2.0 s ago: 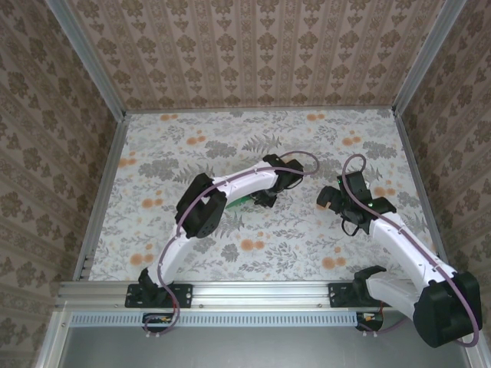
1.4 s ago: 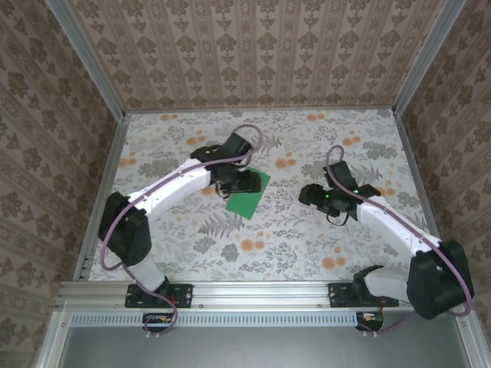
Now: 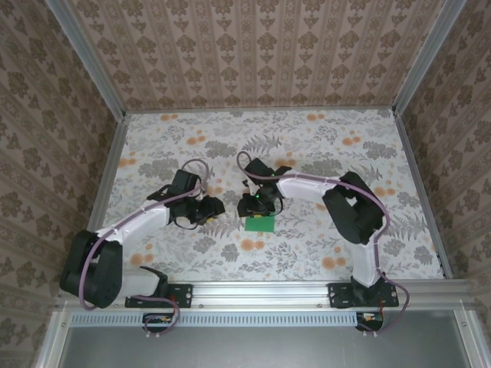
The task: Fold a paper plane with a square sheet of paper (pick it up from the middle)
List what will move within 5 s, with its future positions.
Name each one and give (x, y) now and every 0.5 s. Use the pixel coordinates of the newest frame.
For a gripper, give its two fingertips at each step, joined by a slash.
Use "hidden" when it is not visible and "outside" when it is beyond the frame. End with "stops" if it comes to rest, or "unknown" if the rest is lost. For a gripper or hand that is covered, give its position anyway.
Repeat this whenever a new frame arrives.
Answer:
green paper sheet: (260, 206) (261, 206) (263, 206) (264, 207) (265, 207) (265, 207) (265, 208) (265, 208) (265, 209) (268, 217) (266, 214)
robot's left gripper: (219, 213)/(226, 209) (246, 220)/(247, 219) (252, 219)/(252, 219) (254, 221)/(254, 221) (254, 224)/(254, 224) (253, 224)/(253, 224) (252, 225)/(252, 225) (252, 224)/(252, 224) (252, 224)/(252, 224) (258, 210)/(258, 209) (260, 216)/(260, 216)
robot's right gripper: (240, 215)/(250, 215) (247, 209)/(249, 209) (249, 214)/(250, 214) (251, 213)/(252, 213) (254, 217)/(254, 217) (266, 207)/(267, 207) (274, 208)/(283, 212) (268, 226)/(275, 230) (269, 227)/(270, 227) (278, 238)/(278, 238) (272, 229)/(272, 229)

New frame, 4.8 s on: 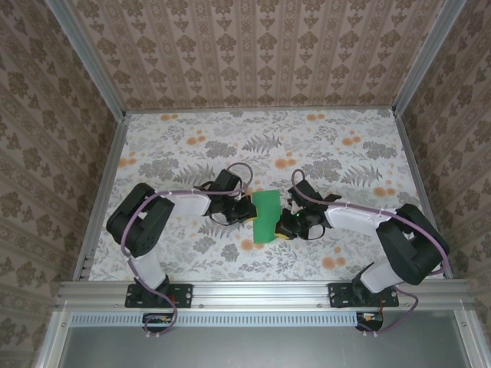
robot's left gripper: (259, 215)/(259, 215) (259, 216)/(259, 216) (260, 204)/(260, 204) (259, 210)/(260, 210) (259, 211)/(259, 211) (259, 211)/(259, 211) (259, 211)/(259, 211) (248, 200)/(249, 200) (248, 205)/(249, 204) (261, 213)/(261, 213) (261, 217)/(261, 217)
robot's right gripper: (275, 234)/(275, 234) (266, 222)/(266, 222) (264, 221)/(264, 221) (261, 218)/(261, 218) (261, 219)/(261, 219) (261, 219)/(261, 219) (261, 220)/(261, 220) (256, 217)/(262, 220) (257, 217)/(262, 220) (261, 220)/(261, 220) (261, 220)/(261, 220)

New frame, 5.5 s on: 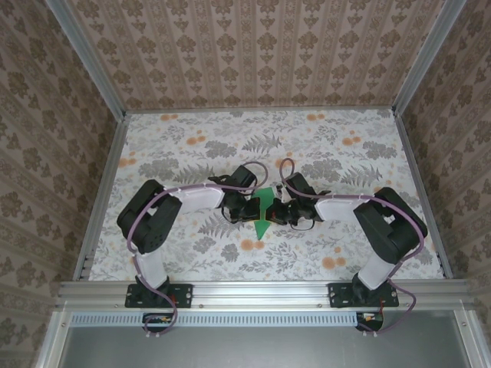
robot's right gripper: (265, 218)/(265, 218) (270, 214)/(270, 214) (275, 199)/(275, 199) (267, 221)/(267, 221) (259, 231)/(260, 231) (261, 233)/(261, 233) (259, 237)/(259, 237) (261, 232)/(261, 232) (266, 216)/(266, 216) stops

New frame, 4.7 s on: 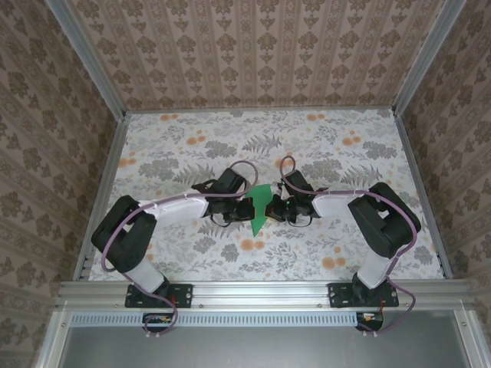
robot's left gripper: (256, 215)/(256, 215) (261, 226)/(261, 226) (259, 229)/(259, 229) (258, 229)/(258, 229) (258, 230)/(258, 230) (258, 230)/(258, 230) (258, 230)/(258, 230) (258, 234)/(258, 234) (251, 238)/(251, 238) (259, 215)/(259, 215) (255, 214)/(255, 214)
robot's right gripper: (264, 215)/(264, 215) (263, 214)/(264, 214) (257, 219)/(257, 219) (257, 220)/(257, 220) (269, 204)/(269, 204) (265, 203)/(265, 203) (259, 216)/(259, 216) (259, 216)/(259, 216) (263, 217)/(263, 217) (270, 201)/(277, 206) (271, 208)/(279, 213)

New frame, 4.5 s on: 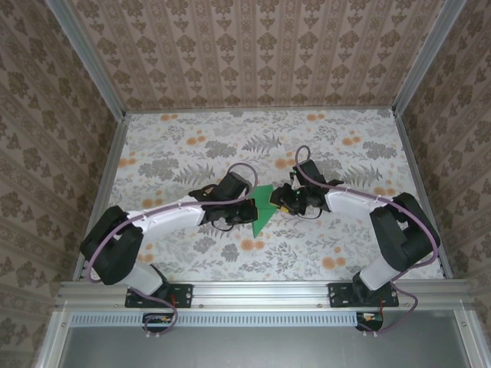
green paper sheet: (262, 207) (262, 206) (262, 206) (262, 205) (269, 195) (271, 200) (272, 204) (272, 205) (272, 205) (274, 209) (278, 210)
robot's left gripper: (259, 215)/(259, 215) (255, 214)/(255, 214) (255, 214)/(255, 214) (253, 214)/(253, 214) (237, 198)/(246, 196) (232, 192)/(250, 193) (245, 199)/(261, 208) (255, 201)/(265, 212) (259, 211)/(265, 219) (262, 212)/(263, 214) (264, 215)/(265, 217)
robot's right gripper: (270, 202)/(277, 206) (271, 208)/(279, 213) (266, 208)/(272, 211) (262, 209)/(265, 211) (268, 197)/(268, 197) (268, 194)/(269, 194) (271, 200)/(271, 200) (270, 206)/(270, 206) (270, 204)/(270, 204) (272, 198)/(279, 208) (278, 193)/(289, 203)

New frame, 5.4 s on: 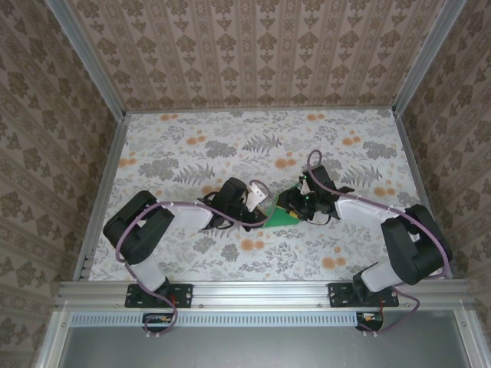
green paper sheet: (282, 210) (282, 210) (280, 208) (273, 200) (267, 199) (272, 204) (277, 209) stops
robot's left gripper: (269, 216)/(270, 218) (270, 218)/(271, 220) (273, 208)/(275, 210) (265, 201)/(265, 201) (255, 204)/(255, 204) (265, 215)/(265, 215) (270, 210)/(271, 211) (274, 215)/(274, 216) (275, 215)/(277, 216) (276, 215)/(277, 216) (270, 215)/(275, 217)

